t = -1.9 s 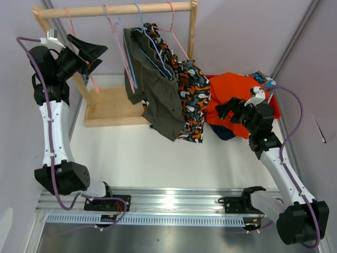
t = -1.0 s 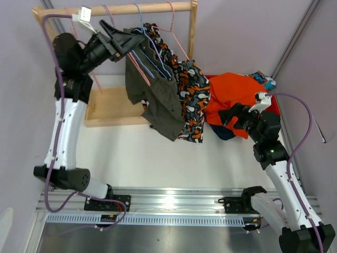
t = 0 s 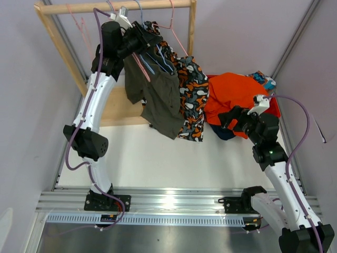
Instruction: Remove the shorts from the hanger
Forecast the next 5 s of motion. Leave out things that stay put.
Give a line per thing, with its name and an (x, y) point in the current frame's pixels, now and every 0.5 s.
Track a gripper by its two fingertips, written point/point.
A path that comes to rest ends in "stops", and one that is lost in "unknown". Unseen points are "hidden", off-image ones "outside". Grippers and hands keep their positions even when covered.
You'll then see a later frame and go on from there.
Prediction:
olive green shorts: (155, 86) (152, 84) (150, 80) (149, 82) (148, 96) (152, 89) (163, 115) (229, 125) (256, 86) (242, 79) (237, 89)
orange camouflage shorts: (177, 86) (176, 86) (175, 87) (175, 87) (174, 88) (174, 89) (172, 89) (173, 92) stops
blue wire hanger: (152, 46) (149, 50) (145, 50) (146, 52) (140, 58) (135, 76) (131, 76) (130, 80) (132, 81) (137, 76) (144, 60)
robot's left gripper: (160, 41)/(162, 39) (160, 43)/(160, 43) (155, 42)/(155, 42) (156, 41)/(156, 41) (149, 44)/(149, 44) (145, 68)/(145, 68) (139, 62)/(139, 62) (145, 78)/(145, 78) (145, 83)/(145, 83) (150, 78)/(150, 78) (159, 49)/(159, 49)
robot's right gripper: (219, 114)/(235, 116) (213, 114)/(229, 114) (155, 100)/(171, 88) (140, 104)/(155, 95) (150, 133)/(150, 133) (150, 90)/(150, 90) (158, 122)/(158, 121) (238, 48)/(238, 48) outside (242, 57)/(246, 57) (212, 110)/(227, 113)

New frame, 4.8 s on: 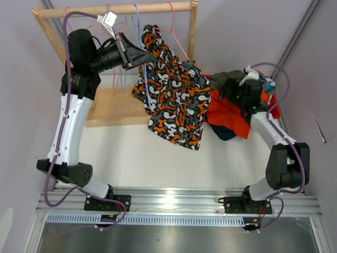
olive green shorts: (236, 87) (238, 92) (240, 95) stops
blue wire hanger: (143, 62) (147, 55) (146, 53) (149, 48) (147, 50) (143, 51) stops
robot's left gripper: (155, 57)/(155, 57) (159, 39)/(159, 39) (151, 44)/(152, 42) (147, 45)/(154, 36) (169, 46)/(180, 42) (170, 55)/(183, 51) (176, 54)/(188, 50) (177, 54)/(188, 51) (178, 48)/(188, 44) (187, 47)/(195, 43) (191, 49)/(191, 49)
robot's right gripper: (220, 90)/(236, 94) (204, 113)/(219, 114) (200, 118)/(215, 117) (203, 121)/(218, 120) (207, 126)/(222, 124) (208, 127)/(223, 126) stops

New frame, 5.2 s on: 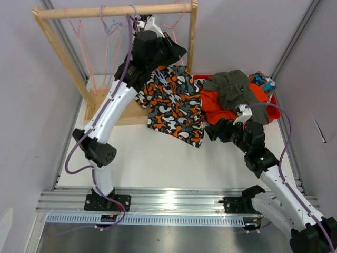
olive green shorts: (240, 95) (240, 95) (240, 95) (240, 95) (240, 95) (240, 95) (239, 95) (237, 98) (235, 103) stops
orange camouflage shorts: (170, 91) (164, 97) (160, 103) (154, 111) (147, 111) (167, 113) (227, 73) (227, 95) (228, 110) stops
blue wire hanger: (144, 53) (139, 54) (133, 54) (127, 54) (122, 54) (132, 52) (129, 53) (131, 52) (129, 53) stops
pink wire hanger: (170, 42) (161, 47) (156, 49) (153, 55) (152, 68) (138, 87) (142, 87) (164, 81) (175, 53) (175, 44) (175, 46)
robot's left gripper: (185, 51)/(185, 51) (178, 55)/(178, 55) (172, 57)/(172, 57) (165, 57)/(165, 57) (169, 72)/(169, 72) (153, 88)/(153, 88) (157, 99)/(157, 99) (178, 91)/(178, 91) (187, 51)/(187, 51) (185, 43)/(185, 43) (184, 57)/(189, 45)
robot's right gripper: (206, 127)/(220, 126) (169, 114)/(185, 104) (160, 125)/(164, 123) (163, 161)/(163, 161) (161, 135)/(161, 135) (180, 89)/(180, 89) outside (235, 52)/(240, 53) (217, 97)/(231, 101) (202, 127)/(217, 126) (204, 131)/(219, 131)

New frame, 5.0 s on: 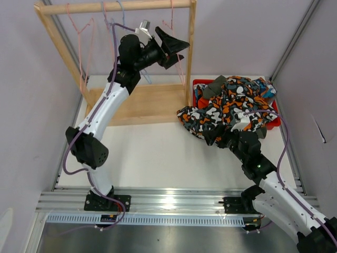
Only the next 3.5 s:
robot's left gripper: (183, 56)/(189, 44) (175, 88)/(185, 82) (121, 114)/(139, 112) (92, 138)/(111, 136) (95, 135)/(114, 134) (97, 135)/(116, 135) stops
robot's right gripper: (204, 131)/(218, 131) (215, 125)/(230, 125) (215, 133)/(230, 131) (249, 132)/(266, 131) (246, 139)/(264, 139) stops

